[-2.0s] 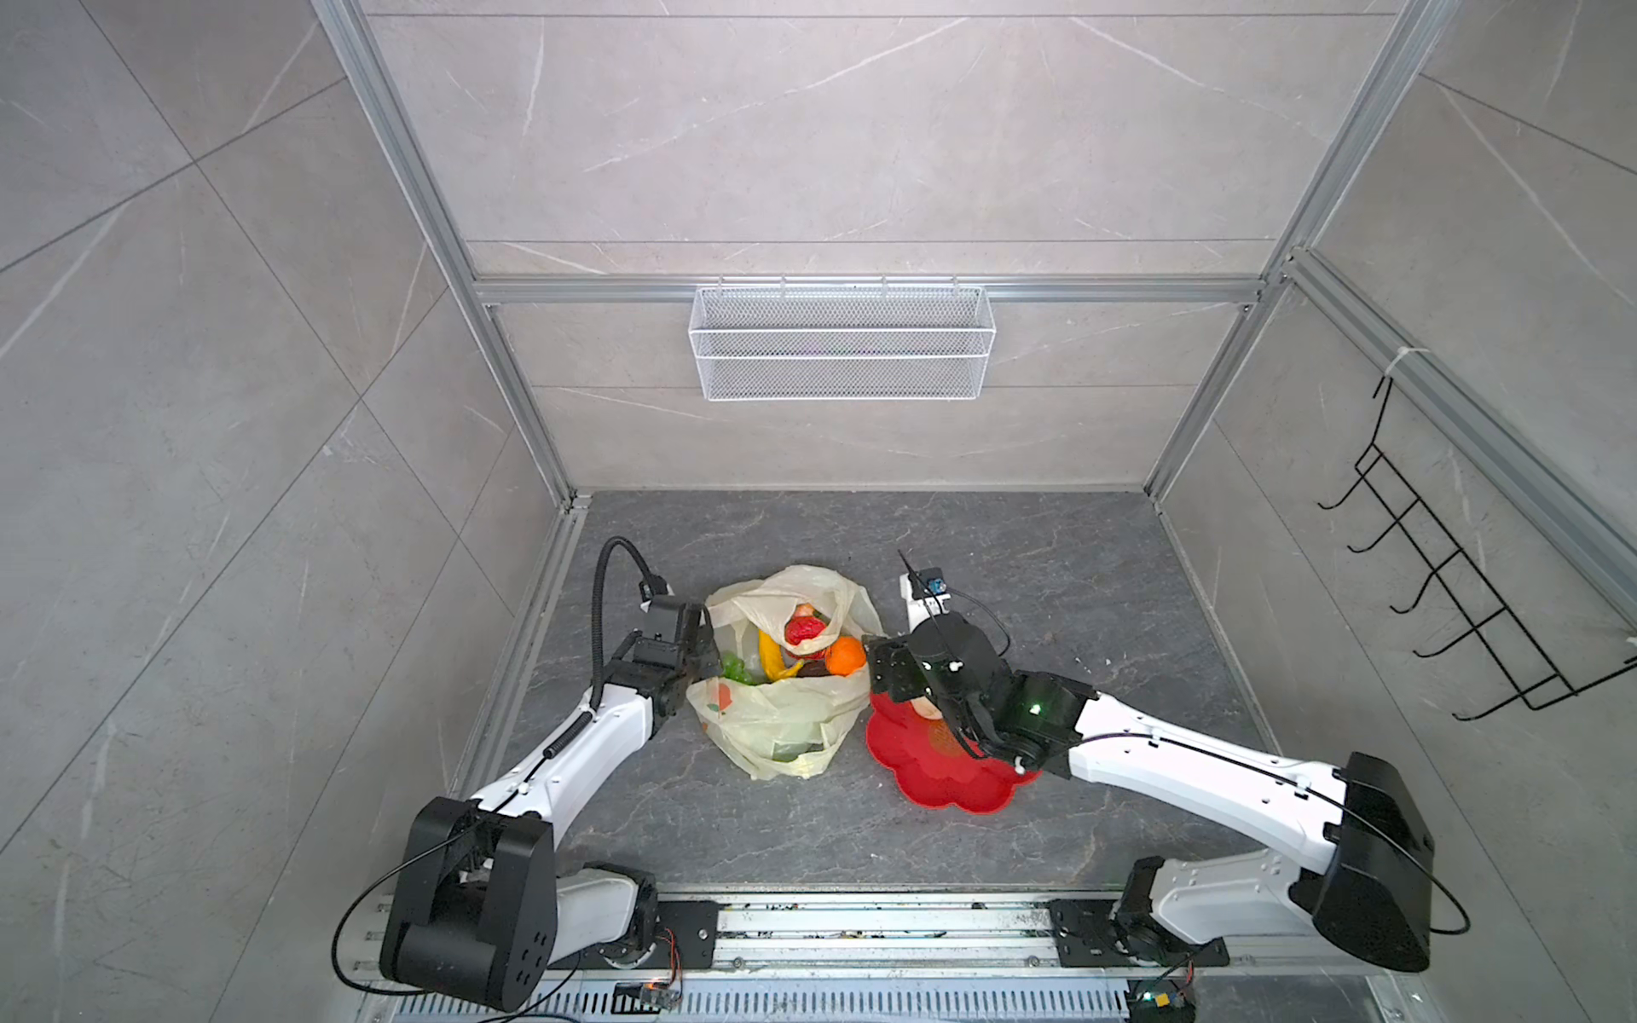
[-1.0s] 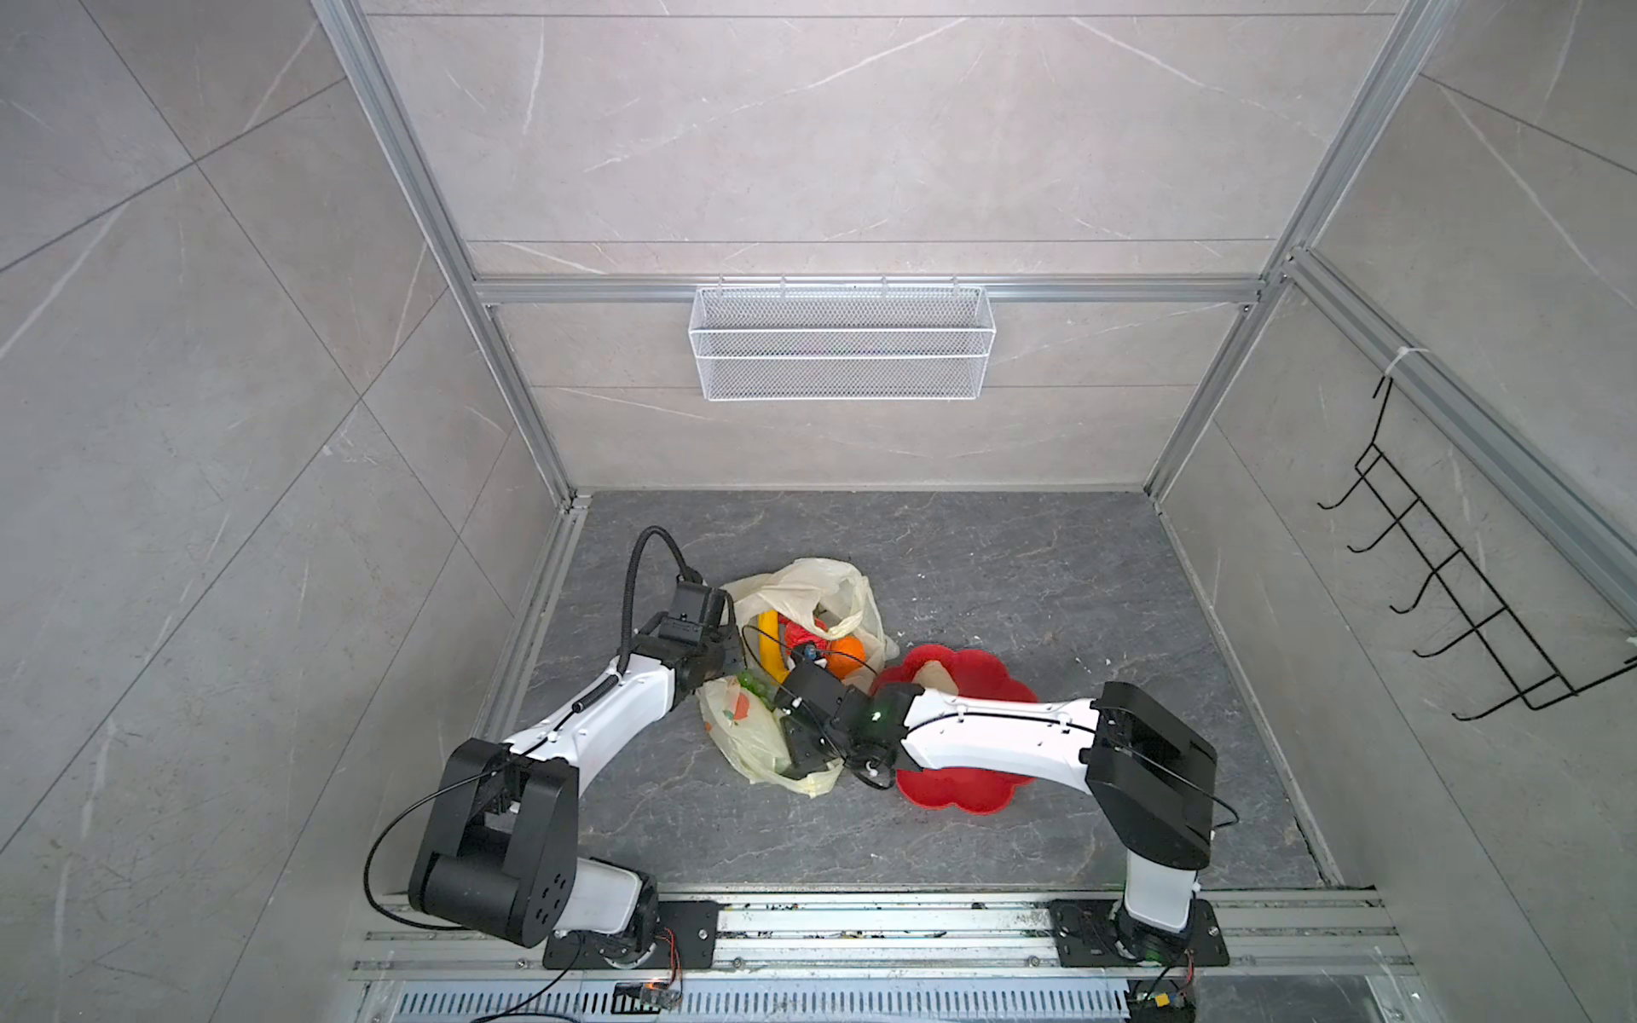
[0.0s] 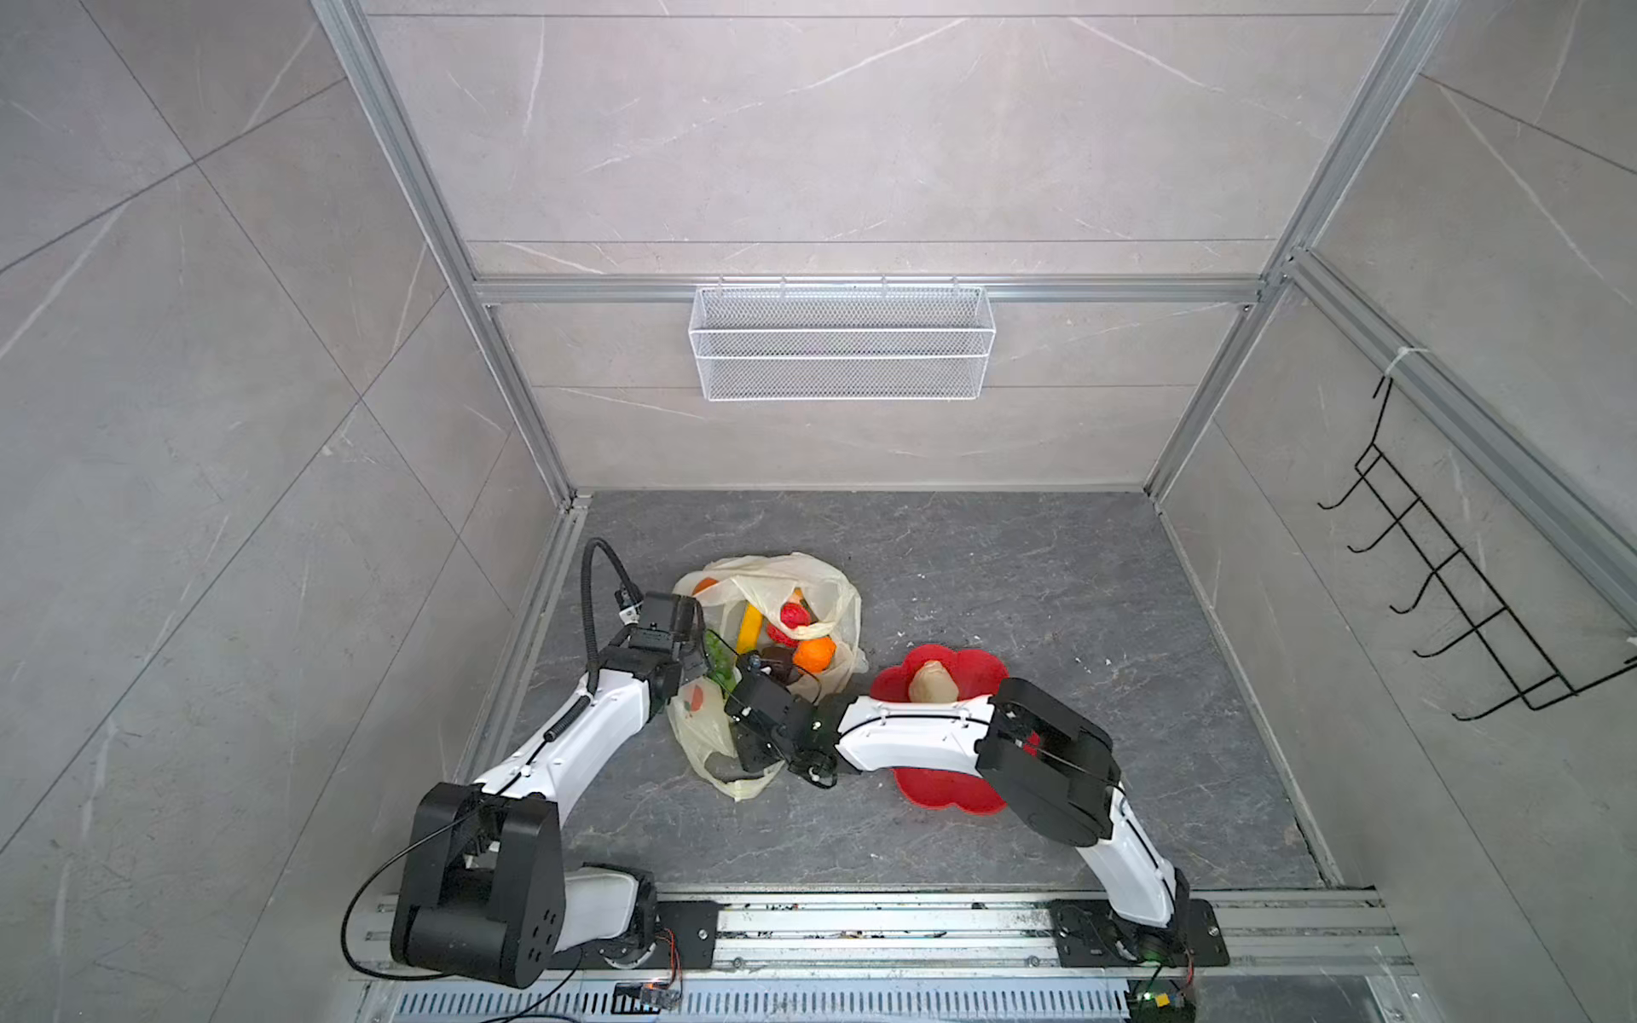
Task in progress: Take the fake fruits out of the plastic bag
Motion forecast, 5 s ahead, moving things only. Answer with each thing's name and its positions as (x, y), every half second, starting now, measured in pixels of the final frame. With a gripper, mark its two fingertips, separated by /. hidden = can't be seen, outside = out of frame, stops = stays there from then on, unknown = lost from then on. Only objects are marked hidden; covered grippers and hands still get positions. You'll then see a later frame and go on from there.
right gripper: (742, 765)/(734, 734) (757, 775)/(749, 742) (739, 688)/(737, 650) (729, 690)/(725, 652) (718, 692)/(713, 654) (717, 697)/(712, 660) (732, 698)/(725, 661) (748, 698)/(741, 660) (798, 698)/(790, 660) (892, 707)/(903, 677) (948, 722)/(973, 699)

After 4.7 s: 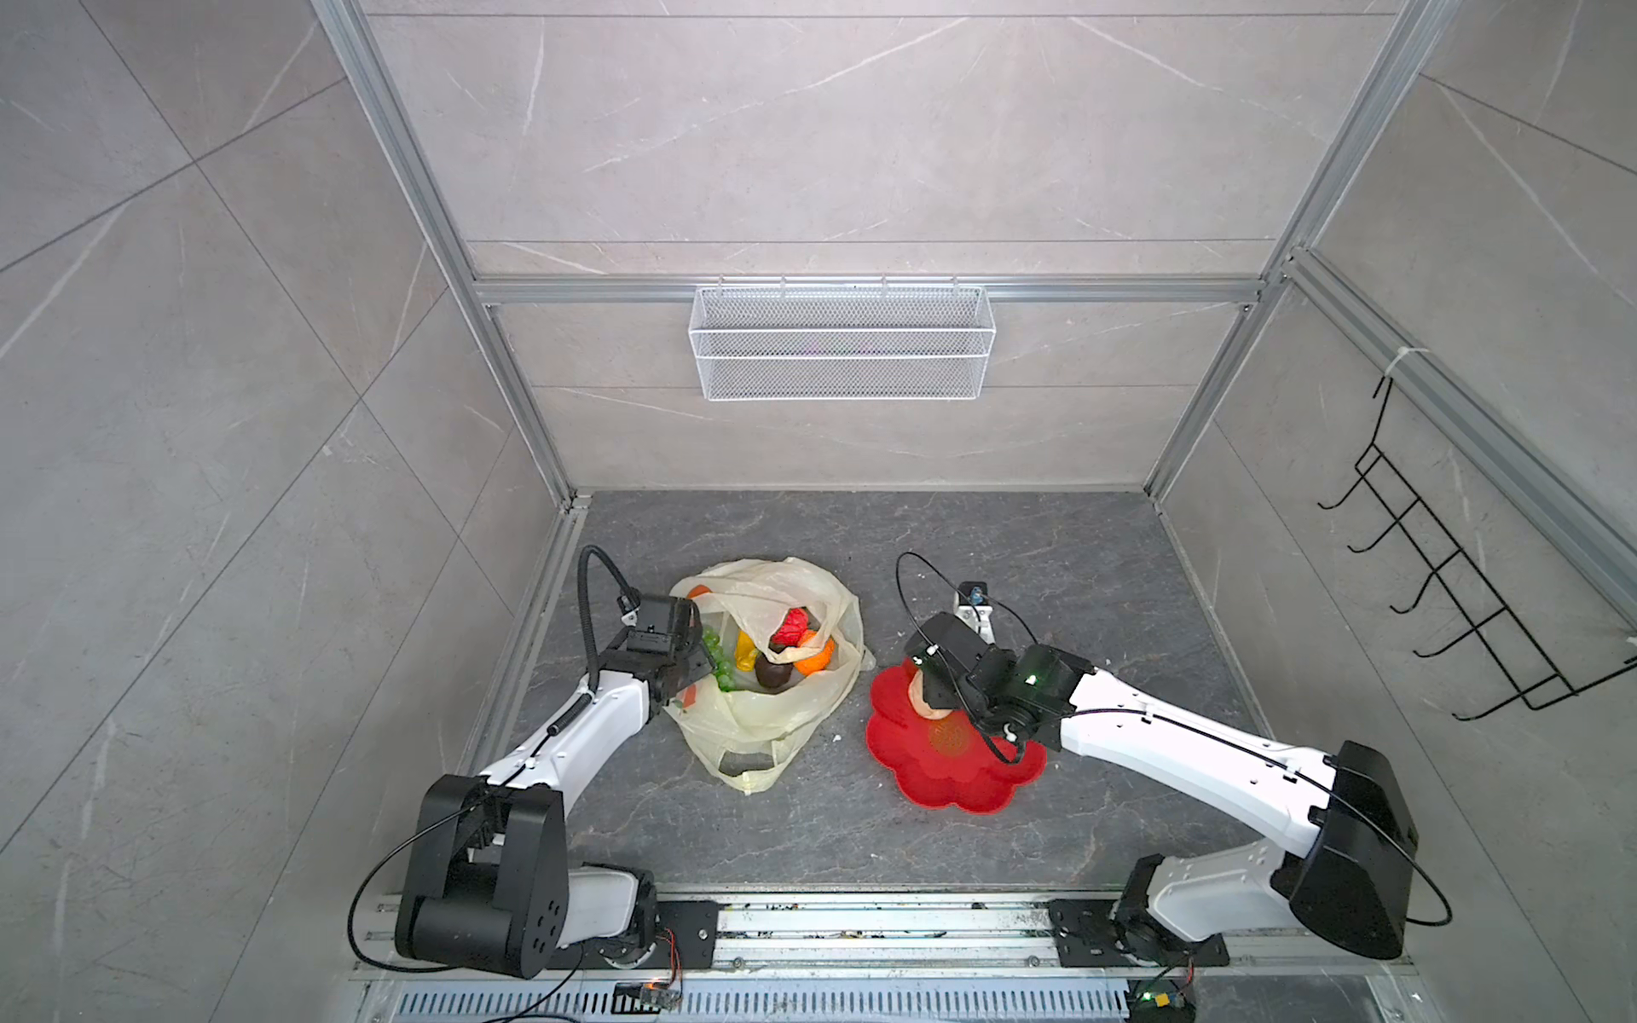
left gripper: (696, 650)/(696, 657) (696, 650)/(696, 657) (696, 650)/(696, 657) (696, 650)/(696, 657) (696, 650)/(696, 657) (698, 650)/(698, 658) (709, 652)/(709, 659) (721, 656)/(719, 664) stops
right gripper: (936, 714)/(959, 688) (955, 728)/(983, 707) (967, 744)/(1000, 729) (957, 744)/(992, 731) (951, 741)/(992, 739) (940, 735)/(984, 739) (909, 715)/(942, 714) (795, 711)/(796, 678) (767, 658)/(793, 648) (765, 638)/(805, 638) (767, 637)/(808, 637)

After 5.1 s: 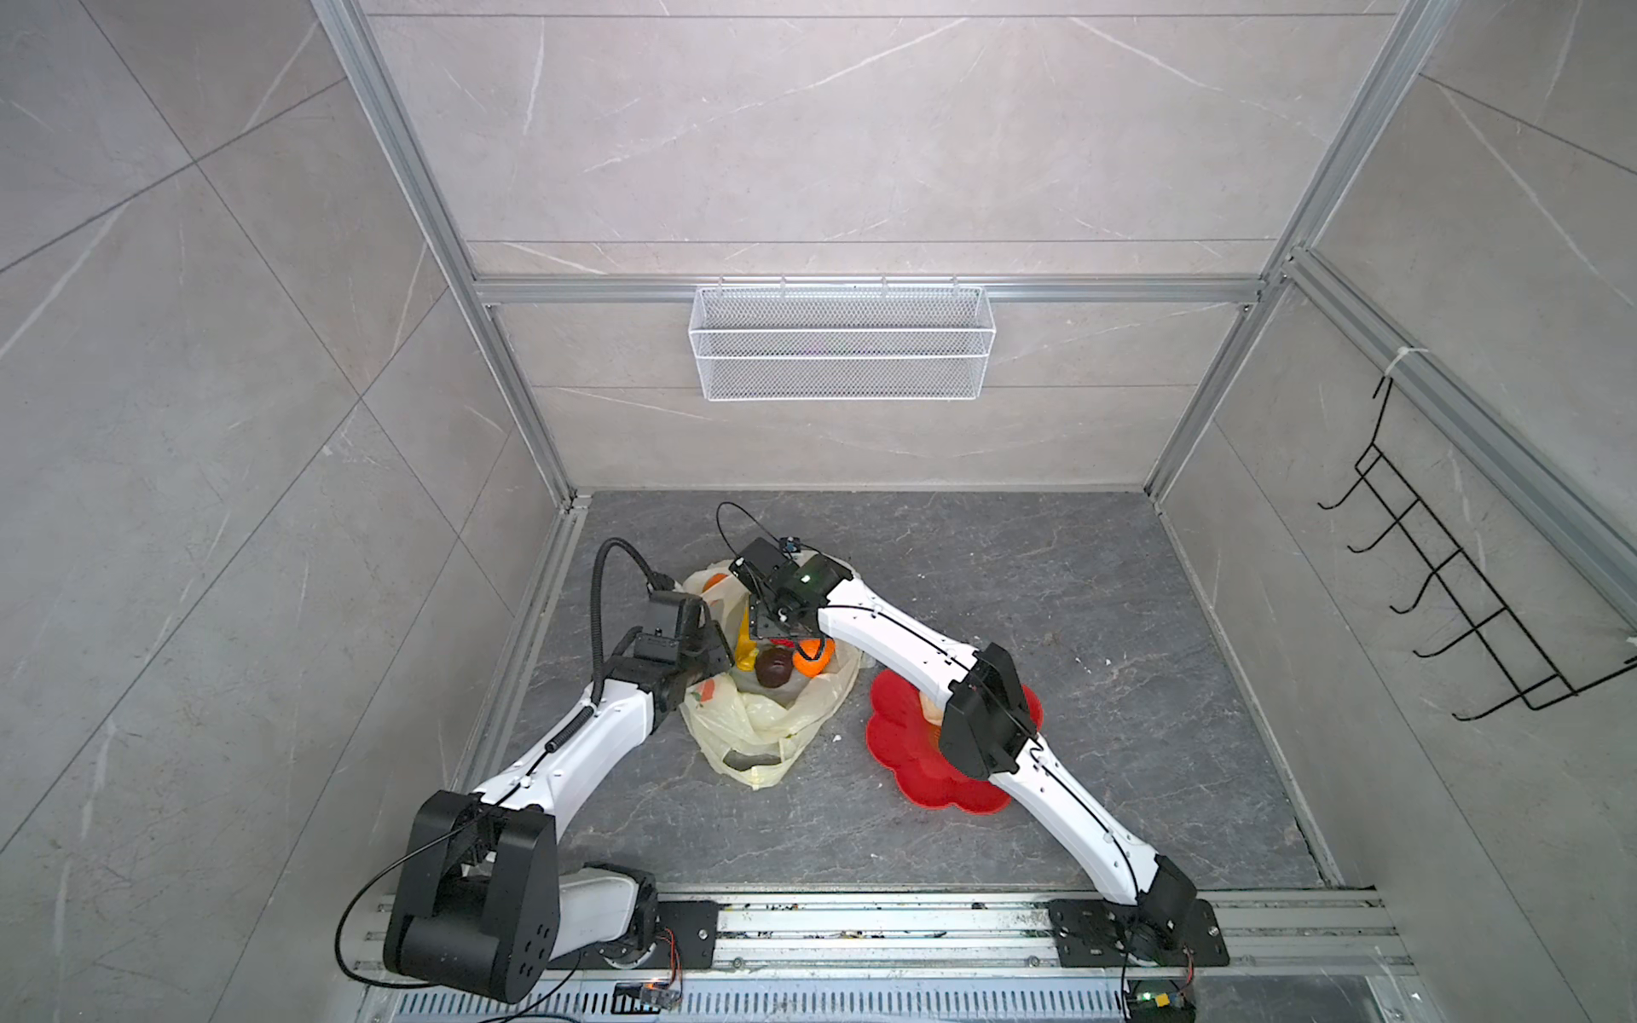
red fruit: (790, 632) (790, 632) hidden hidden hidden hidden hidden hidden hidden hidden (941, 760)
right gripper: (767, 637)/(808, 637) (769, 637)/(806, 637) (759, 631)/(795, 632) (775, 656)/(791, 634) (815, 694)/(825, 662) (856, 726)/(879, 704) (897, 757)/(933, 745) (909, 775)/(946, 760) (901, 784)/(932, 756) stops

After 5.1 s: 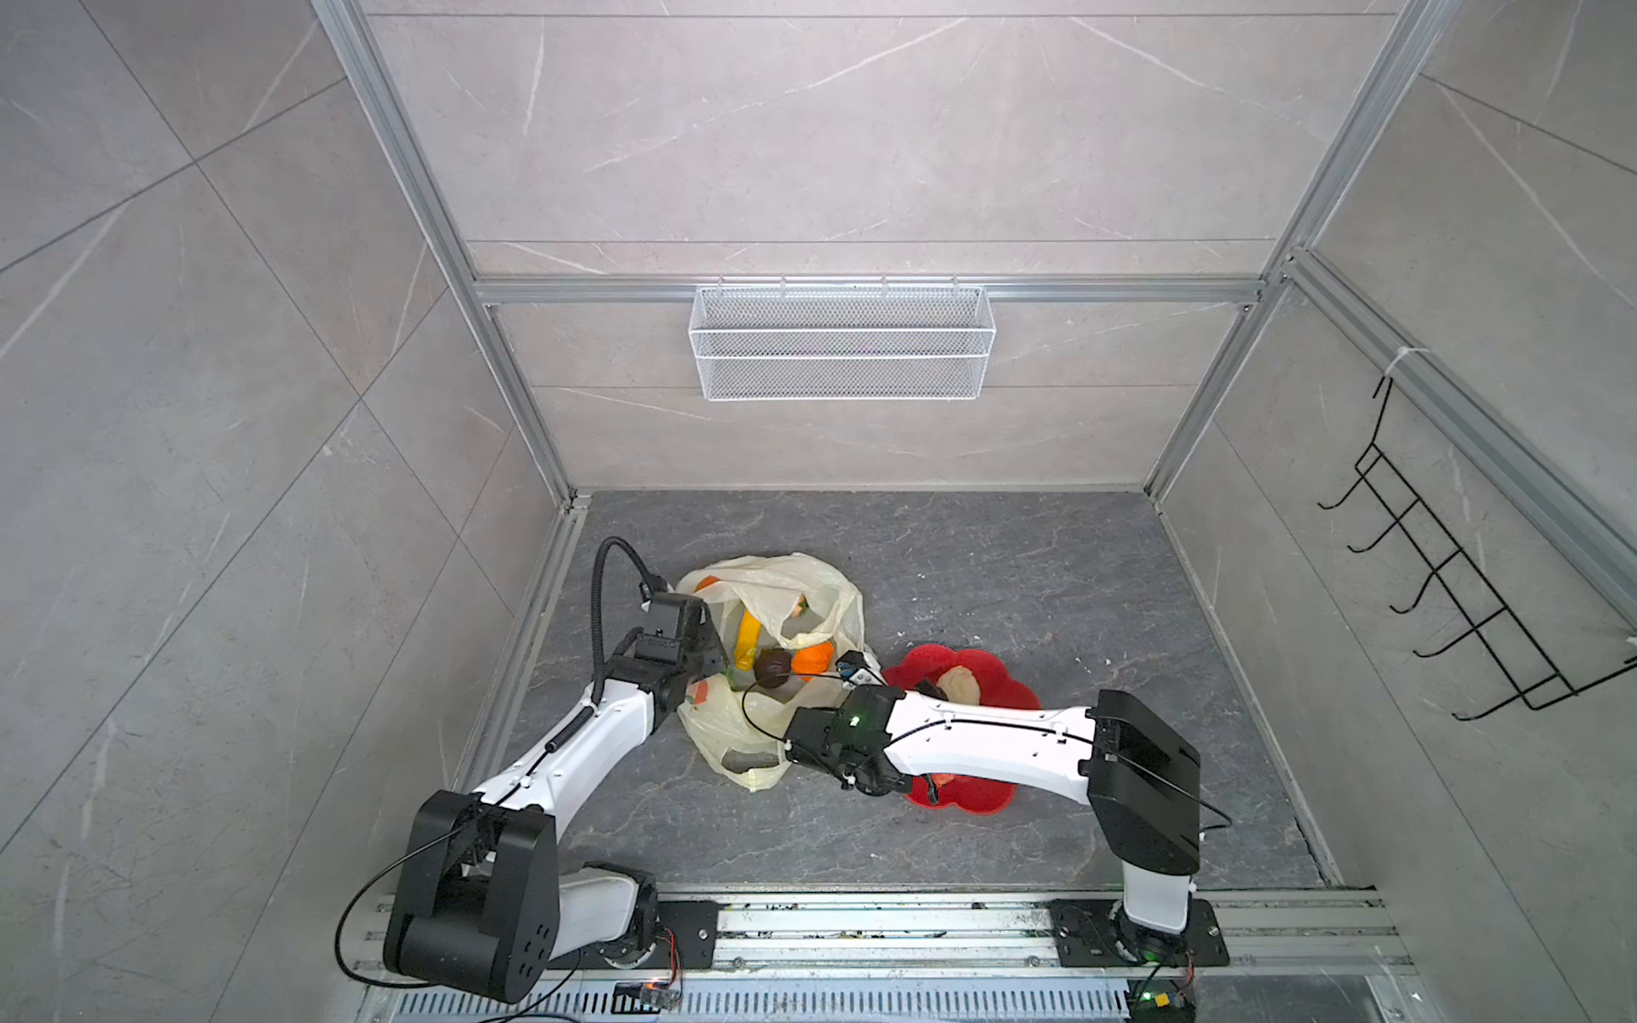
left gripper: (726, 657)/(724, 665) (727, 658)/(725, 666) (728, 659)/(726, 667) (729, 660)/(726, 668) (729, 660)/(726, 668) (729, 660)/(726, 668) (729, 660)/(726, 668) (729, 660)/(726, 668) (729, 660)/(726, 668) (739, 662)/(737, 670) (732, 693)/(729, 701)
right gripper: (900, 788)/(934, 767) (858, 743)/(896, 730) (816, 698)/(859, 692) (783, 663)/(829, 663) (785, 666)/(831, 664) (785, 664)/(831, 663) (785, 664)/(829, 664) (787, 667)/(829, 665) (808, 672)/(849, 669) (839, 680)/(877, 678) (916, 701)/(957, 696)

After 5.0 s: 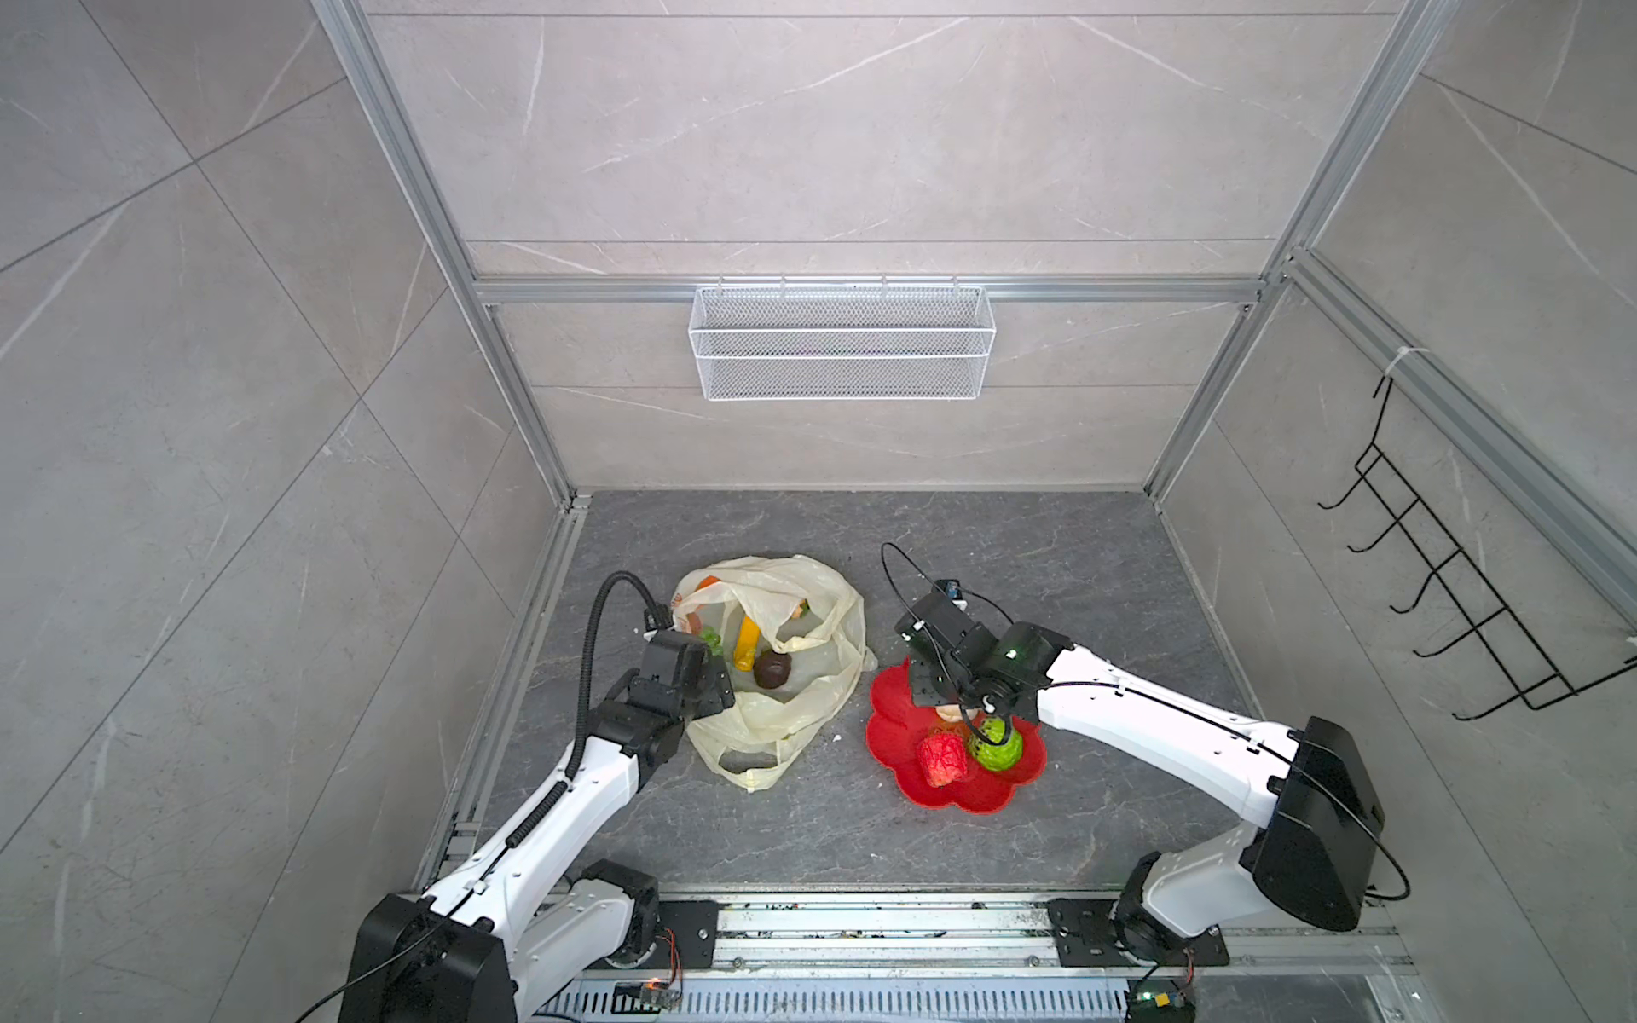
orange fruit: hidden (954, 701) (936, 706) stops
right gripper: (916, 701)/(957, 696) (934, 708)/(975, 703) (915, 710)/(956, 707) (905, 711)/(950, 709) (868, 707)/(897, 691) (812, 685)/(814, 650) (797, 646)/(808, 627) (781, 606)/(803, 603) (770, 598)/(785, 586) (769, 617)/(773, 588) (779, 644)/(781, 612)

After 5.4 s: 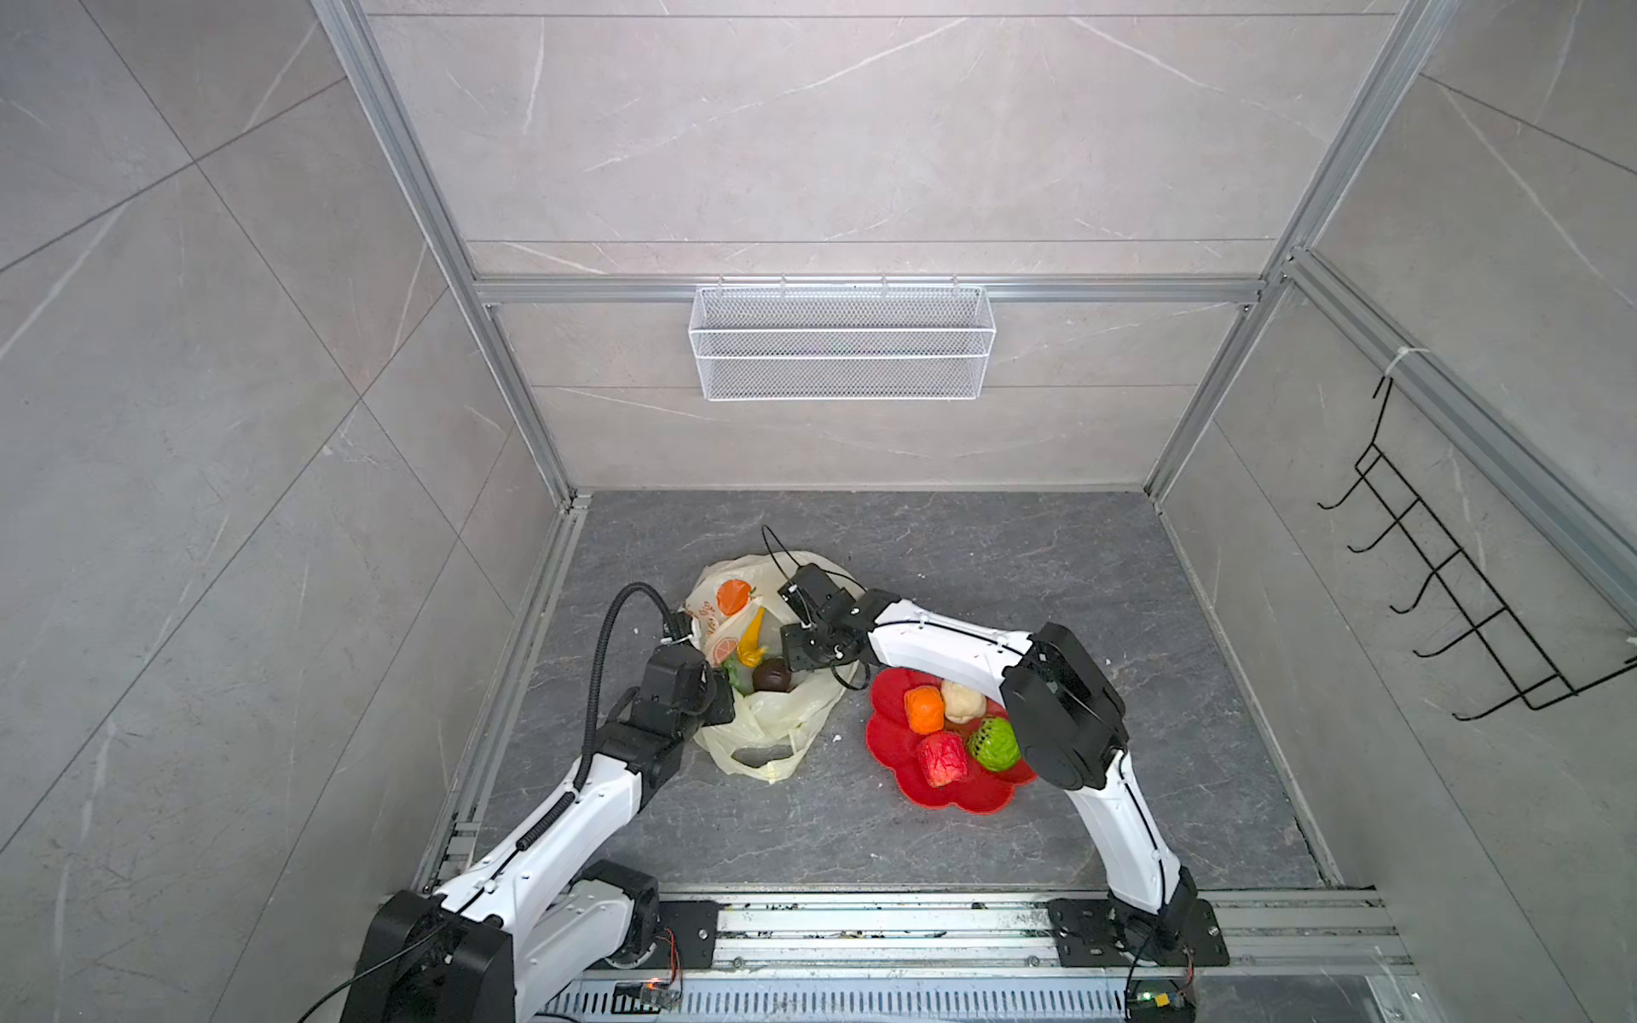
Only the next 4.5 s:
dark green avocado: (739, 675) hidden hidden hidden hidden hidden hidden hidden (895, 739) (895, 742)
right gripper: (788, 665)/(788, 632) (793, 655)/(793, 621) (762, 675)/(790, 673) (773, 664)/(803, 663) (781, 666)/(812, 662) (787, 670)/(818, 665) (814, 668)/(845, 663) (883, 715)/(913, 708) (882, 739)/(914, 733) (877, 746)/(915, 742)

